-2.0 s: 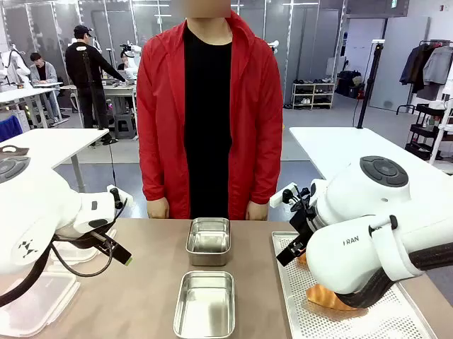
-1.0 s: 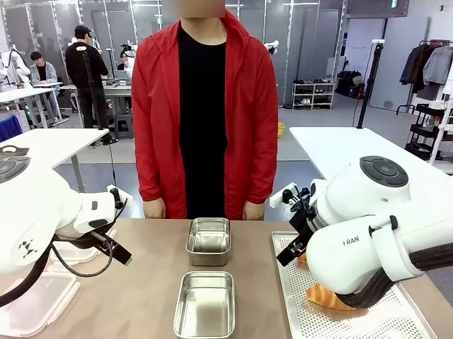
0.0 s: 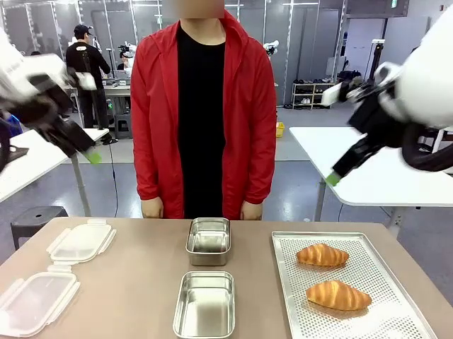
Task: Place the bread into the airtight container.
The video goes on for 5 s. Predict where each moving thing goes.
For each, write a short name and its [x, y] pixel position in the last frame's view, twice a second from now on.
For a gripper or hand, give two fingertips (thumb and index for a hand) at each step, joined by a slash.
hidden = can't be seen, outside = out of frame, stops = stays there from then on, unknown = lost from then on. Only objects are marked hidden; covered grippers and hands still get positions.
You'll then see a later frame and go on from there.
robot's left gripper: [89, 157]/[69, 151] outside outside outside stops
robot's right gripper: [359, 165]/[338, 180] [452, 150]/[444, 175] outside outside [425, 174]/[438, 211] [367, 215]/[381, 247] [355, 239]/[364, 270] [344, 260]/[351, 289] [338, 270]/[343, 298] [335, 273]/[340, 301] [334, 284]/[339, 308]

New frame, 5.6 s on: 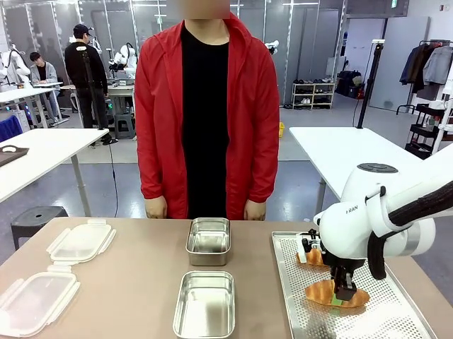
golden croissant: [337, 294] [337, 282] [306, 256] [243, 274] [215, 284] [215, 285] [215, 289] [215, 293] [210, 302] [210, 308] [210, 309]
robot's right gripper: [334, 293]/[335, 300] [333, 280]/[334, 286] [300, 258]/[301, 264] [231, 274]/[229, 280] [216, 285]/[214, 291] [217, 283]/[214, 289] [217, 272]/[210, 275] [222, 293]/[208, 297] [223, 294]/[191, 301] stops

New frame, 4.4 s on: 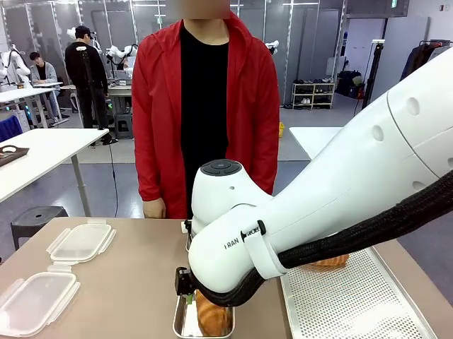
translucent plastic lid: [34, 302] [34, 302] [34, 302] [34, 302] [34, 302] [34, 302] [34, 302] [77, 299] [207, 268] [206, 290] [205, 303]
hand on the left: [164, 218]/[159, 223] [165, 218]/[160, 223] [166, 218]/[161, 223] [166, 218]/[161, 223] [169, 217]/[165, 222] [159, 229]/[150, 234] [103, 270]/[83, 276] [103, 263]/[83, 271] [171, 258]/[164, 270] [178, 280]/[169, 294] [184, 308]/[172, 319]
hand on the right: [244, 218]/[249, 222] [244, 218]/[249, 222] [244, 218]/[249, 222] [244, 218]/[249, 222] [250, 218]/[255, 222] [250, 221]/[250, 227] [253, 236]/[246, 243] [250, 257]/[239, 266] [238, 264]/[246, 276] [233, 280]/[242, 296] [222, 282]/[228, 301]
robot's right gripper: [223, 295]/[191, 302] [222, 296]/[193, 302] [222, 296]/[193, 302] [223, 293]/[194, 301] [246, 251]/[217, 263] [336, 179]/[307, 186] [384, 186]/[358, 193] [345, 228]/[324, 232] outside/[435, 179] outside outside

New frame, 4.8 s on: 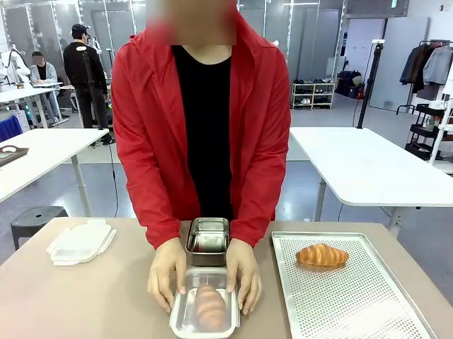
hand on the left: [182, 292]/[172, 309] [186, 331]/[172, 333] [187, 338]/[171, 338] [166, 298]/[157, 303] [158, 240]/[157, 249] [185, 207]/[183, 211] [193, 210]/[191, 215] [178, 209]/[175, 214] [167, 209]/[164, 214] [170, 211]/[167, 216] [173, 213]/[169, 218]
hand on the right: [229, 290]/[240, 307] [212, 270]/[210, 291] [206, 268]/[202, 290] [258, 238]/[256, 251] [303, 206]/[301, 212] [284, 211]/[283, 216] [266, 219]/[270, 223] [251, 219]/[255, 223] [248, 218]/[253, 223] [247, 217]/[251, 221] [245, 216]/[250, 220]
robot's right gripper: outside outside outside outside outside outside outside/[440, 178] [371, 215]/[371, 235] [367, 223]/[368, 243] [364, 224]/[365, 245] [336, 236]/[341, 256]

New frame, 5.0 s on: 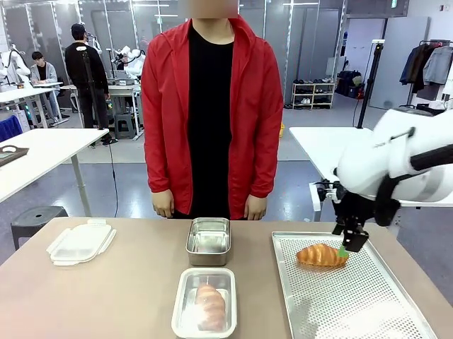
golden croissant: [322, 255] [322, 255] [322, 255] [322, 255] [322, 255] [320, 246] [299, 233] [250, 229] [216, 230] [214, 230] [212, 229]
robot's right gripper: [336, 236]/[341, 256] [326, 235]/[332, 257] [323, 241]/[330, 262] [320, 243]/[326, 264] [321, 257]/[322, 261] [320, 247]/[322, 258] [303, 228]/[304, 239] [247, 226]/[245, 239] [218, 227]/[213, 239] [218, 227]/[213, 238] [223, 225]/[211, 233]

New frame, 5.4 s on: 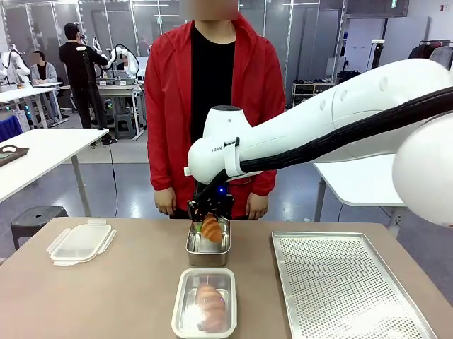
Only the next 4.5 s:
golden croissant: [211, 228] [212, 234] [213, 241] stops
translucent plastic lid: [81, 242] [81, 242] [81, 242] [81, 242] [81, 242] [81, 242] [81, 242] [81, 242] [107, 228] [172, 194]
hand on the left: [175, 210]/[171, 214] [174, 210]/[171, 214] [174, 210]/[171, 214] [176, 210]/[173, 214] [174, 211]/[172, 216] [173, 212]/[170, 216] [172, 212]/[169, 217] [151, 221]/[143, 222] [129, 217]/[116, 218] [150, 179]/[144, 190]
hand on the right: [246, 214]/[251, 220] [246, 214]/[250, 220] [246, 214]/[250, 220] [246, 214]/[251, 220] [246, 215]/[251, 220] [245, 216]/[250, 220] [244, 216]/[248, 220] [240, 213]/[244, 218] [236, 204]/[237, 211] [234, 189]/[230, 200]
robot's right gripper: [215, 227]/[200, 230] [223, 231]/[197, 235] [223, 233]/[196, 237] [223, 234]/[196, 237] [223, 234]/[196, 237] [223, 234]/[196, 237] [243, 206]/[215, 210] [305, 174]/[277, 175] [433, 120]/[406, 121] outside/[450, 117]

